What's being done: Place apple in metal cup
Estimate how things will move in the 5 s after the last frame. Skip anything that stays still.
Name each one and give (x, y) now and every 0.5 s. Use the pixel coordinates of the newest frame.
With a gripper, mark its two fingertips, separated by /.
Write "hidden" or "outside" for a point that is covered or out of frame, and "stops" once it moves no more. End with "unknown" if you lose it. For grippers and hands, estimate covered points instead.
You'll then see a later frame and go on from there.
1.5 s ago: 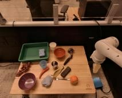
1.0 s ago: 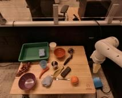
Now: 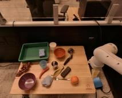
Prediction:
robot's right gripper: (93, 76)/(88, 61) (90, 77)/(84, 63) (87, 79)/(81, 64) (83, 80)/(75, 66) (80, 82)/(72, 68) (78, 82)/(70, 69) (77, 82)/(69, 70) (77, 82)/(69, 70) stops

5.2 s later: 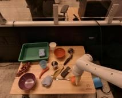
red-orange apple: (75, 80) (75, 80) (75, 80) (75, 80) (74, 80) (74, 80) (74, 80) (73, 79) (73, 77) (74, 77) (75, 78)
robot's right gripper: (76, 82)/(68, 70) (76, 82)/(68, 70) (75, 82)/(68, 70) (75, 82)/(67, 70) (75, 82)/(67, 71) (74, 82)/(67, 71) (74, 82)/(67, 71) (73, 82)/(67, 72) (71, 78)/(70, 75) (71, 77)/(70, 75) (72, 78)/(70, 74)

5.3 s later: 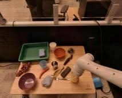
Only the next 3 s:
robot's right gripper: (72, 78)/(70, 74) (73, 77)/(71, 74) (75, 81)/(68, 71) (75, 82)/(68, 70) (76, 82)/(68, 70) (77, 84)/(70, 72) (77, 82)/(72, 74)

